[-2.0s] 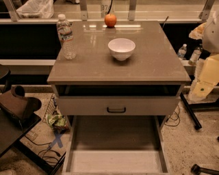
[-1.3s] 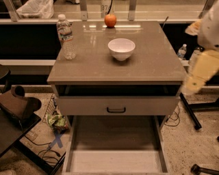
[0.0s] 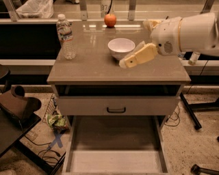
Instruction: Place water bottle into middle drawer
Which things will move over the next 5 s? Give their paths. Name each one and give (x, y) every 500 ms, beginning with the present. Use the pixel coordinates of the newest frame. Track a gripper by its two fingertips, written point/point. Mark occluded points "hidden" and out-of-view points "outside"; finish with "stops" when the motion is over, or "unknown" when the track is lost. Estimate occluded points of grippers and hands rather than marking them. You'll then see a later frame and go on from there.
clear plastic water bottle: (66, 38) (66, 38) (66, 38) (66, 38) (66, 38) (66, 38) (64, 38) (63, 38) (67, 33) (75, 31) (95, 56)
robot gripper: (120, 65)/(143, 23) (113, 57)/(142, 15) (97, 50)/(125, 13) (74, 42)/(102, 11) (60, 39)/(88, 13) (53, 38)/(75, 18) (53, 33)/(62, 25) (53, 33)/(62, 25) (56, 27)/(65, 19) (63, 25)/(73, 16) (82, 50)/(92, 38)

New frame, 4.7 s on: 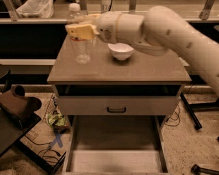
clear plastic water bottle: (79, 35) (102, 66) (117, 93) (122, 113) (119, 124) (117, 127) (111, 131) (105, 134) (104, 139) (105, 145) (106, 146)
robot gripper: (66, 28)/(76, 18) (90, 61)/(101, 48) (106, 89)/(115, 76) (113, 111)/(121, 99) (111, 123)/(119, 110) (110, 127)/(118, 115) (105, 131)/(112, 118) (100, 135)/(106, 122) (99, 140)/(105, 127) (99, 146)/(105, 134) (100, 148)/(106, 136)

